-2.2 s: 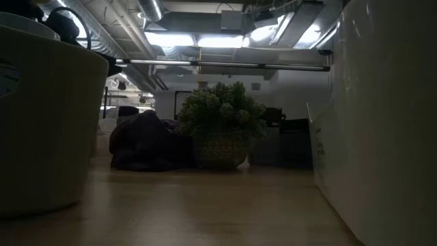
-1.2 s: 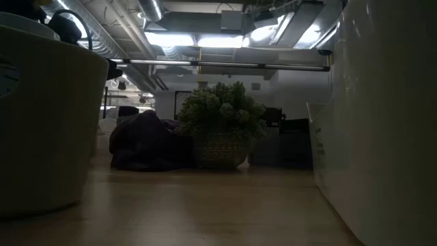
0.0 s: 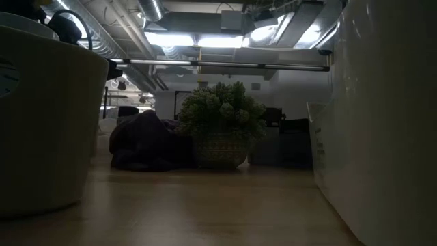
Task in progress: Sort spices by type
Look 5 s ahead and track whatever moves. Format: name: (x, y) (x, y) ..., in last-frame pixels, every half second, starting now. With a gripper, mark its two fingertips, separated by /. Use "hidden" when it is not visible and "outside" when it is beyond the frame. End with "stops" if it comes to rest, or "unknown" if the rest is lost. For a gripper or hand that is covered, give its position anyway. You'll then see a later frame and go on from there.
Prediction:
robot's right gripper: outside/(407, 99) outside/(407, 99) outside/(407, 99) outside/(402, 99) outside/(395, 101) outside/(391, 104) outside/(382, 105) outside/(321, 38) outside outside/(321, 8) (362, 20)/(343, 39)

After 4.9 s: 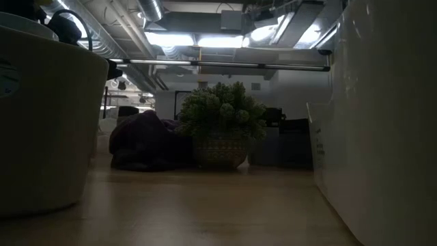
robot's right gripper: (358, 15)/(339, 34) (370, 38)/(351, 56) (357, 60)/(351, 66) (348, 78)/(348, 78) (342, 78)/(342, 79) (352, 75)/(352, 75) (349, 94)/(348, 94) (345, 100)/(344, 100) (344, 78)/(343, 79) (347, 69)/(346, 70) (348, 68)/(347, 69)

